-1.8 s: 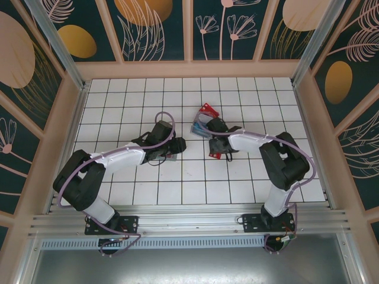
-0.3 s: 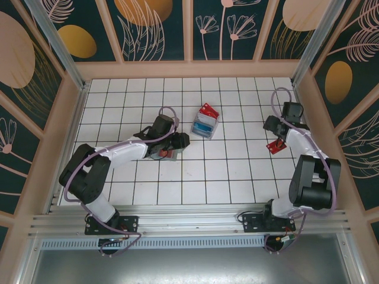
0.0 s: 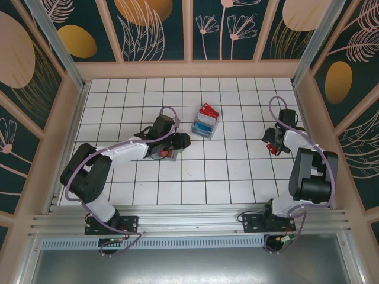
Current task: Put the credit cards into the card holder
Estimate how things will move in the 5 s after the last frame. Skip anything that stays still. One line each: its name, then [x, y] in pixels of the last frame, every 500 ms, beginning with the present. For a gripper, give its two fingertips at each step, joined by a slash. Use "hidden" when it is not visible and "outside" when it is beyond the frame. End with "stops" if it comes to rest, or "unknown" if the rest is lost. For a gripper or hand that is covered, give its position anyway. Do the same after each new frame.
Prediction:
red credit card: [275, 147] [275, 147] hidden hidden hidden hidden hidden hidden hidden hidden [254, 96]
robot's left gripper: [181, 142]/[189, 141] [185, 140]/[192, 139] [183, 138]/[190, 137] [182, 132]/[190, 131] [181, 133]/[188, 131] [181, 133]/[188, 131] [181, 133]/[188, 131] [181, 133]/[188, 131] [181, 132]/[188, 131] [181, 131]/[188, 130] [182, 123]/[189, 121]
robot's right gripper: [268, 139]/[283, 146] [270, 147]/[284, 153] [285, 142]/[297, 150] [301, 141]/[313, 150] [300, 140]/[312, 149] [300, 135]/[313, 144] [302, 136]/[314, 145] [303, 137]/[312, 142] [308, 134]/[310, 135] [309, 126]/[309, 126] [257, 95]/[258, 95]

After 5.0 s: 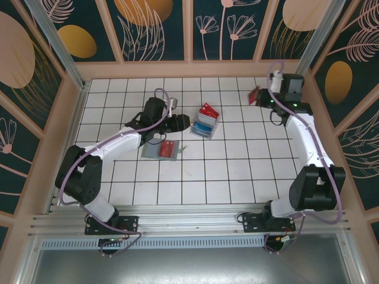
red credit card: [254, 96] [212, 117] [195, 128] hidden hidden hidden [168, 110] [172, 110] [174, 109] stops
robot's left gripper: [182, 123]/[189, 121] [178, 118]/[185, 118] [174, 125]/[179, 121] [174, 125]/[179, 119] [176, 127]/[180, 121] [180, 120]/[180, 120] [165, 112]/[165, 111] [168, 108]/[168, 108] [171, 109]/[171, 109] [172, 107]/[172, 106] [172, 106]/[172, 105]
robot's right gripper: [259, 95]/[259, 95] [213, 116]/[213, 116] [194, 130]/[195, 129] [186, 132]/[187, 132] [179, 130]/[179, 130] [180, 132]/[185, 126] [186, 121]/[189, 123] [180, 114]/[181, 117] [178, 109]/[179, 111] stops

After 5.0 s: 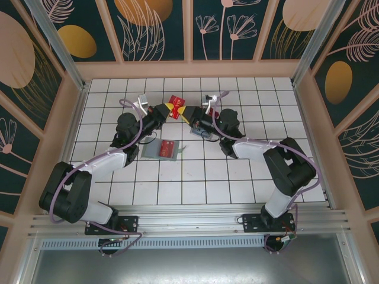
red credit card: [175, 107] [174, 121] [170, 133] [166, 145] [163, 147] [161, 147] [159, 146] [160, 147] [160, 141] [159, 145] [158, 147]
robot's left gripper: [172, 106]/[172, 105] [168, 115]/[171, 111] [140, 136]/[145, 134] [144, 146]/[144, 146] [144, 146]/[145, 146] stops
robot's right gripper: [179, 109]/[179, 112] [178, 119]/[178, 120] [170, 147]/[170, 147] [167, 146]/[167, 146] [164, 146]/[164, 146] [163, 147]/[163, 148] [161, 147]/[161, 147] [163, 148]/[164, 148] [162, 142]/[163, 142] [165, 148]/[166, 148] [159, 147]/[159, 148]

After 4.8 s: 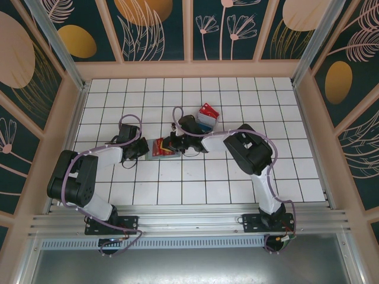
robot's left gripper: [145, 148]/[146, 148] [144, 148]/[145, 148] [146, 148]/[146, 148] [146, 149]/[146, 148] [146, 148]/[146, 148] [150, 147]/[151, 147] [147, 149]/[150, 147] [139, 146]/[143, 144] [137, 134]/[140, 132] [148, 136]/[150, 135] [152, 147]/[153, 147]
robot's right gripper: [161, 147]/[161, 147] [155, 147]/[156, 147] [165, 139]/[172, 140] [174, 139]/[184, 137] [181, 141]/[183, 141] [167, 135]/[168, 134] [158, 141]/[158, 141] [151, 145]/[157, 144] [147, 140]/[157, 140] [163, 129]/[173, 131] [162, 144]/[173, 145]

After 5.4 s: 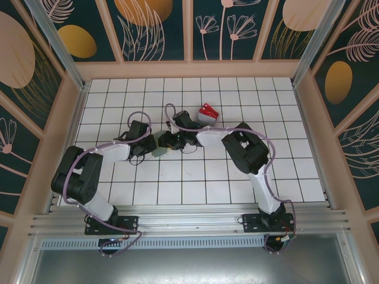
green card holder: [160, 144] [178, 146] [188, 151] [183, 159] stops
robot's left gripper: [152, 146]/[152, 146] [144, 141]/[149, 139] [141, 145]/[146, 142] [143, 151]/[147, 149] [167, 152]/[170, 150] [172, 151]/[176, 150] stops
robot's right gripper: [158, 145]/[163, 147] [180, 136]/[183, 135] [188, 157]/[192, 154] [183, 150]/[194, 146] [198, 147]/[204, 147] [194, 148]/[198, 148] [195, 145]/[197, 145] [195, 146]/[195, 146] [186, 150]/[187, 149] [185, 155]/[186, 155] [184, 157]/[184, 157]

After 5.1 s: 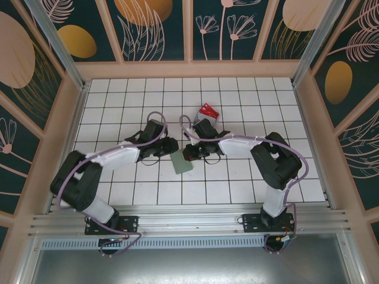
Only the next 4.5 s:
green card holder: [181, 161] [181, 162] [180, 162] [180, 162] [180, 162] [180, 161] [180, 153] [180, 149] stops
robot's left gripper: [172, 148]/[177, 147] [167, 169]/[172, 166] [171, 164]/[176, 162] [171, 164]/[176, 162] [171, 164]/[175, 162] [170, 164]/[175, 162] [163, 140]/[171, 137] [110, 130]/[128, 118] [85, 148]/[103, 134] [91, 138]/[111, 128]
robot's right gripper: [184, 157]/[184, 157] [184, 159]/[184, 159] [182, 159]/[183, 159] [183, 160]/[183, 160] [182, 160]/[182, 160] [179, 159]/[180, 159] [180, 143]/[185, 143] [219, 106]/[235, 106] [267, 123]/[284, 130] [273, 131]/[290, 139]

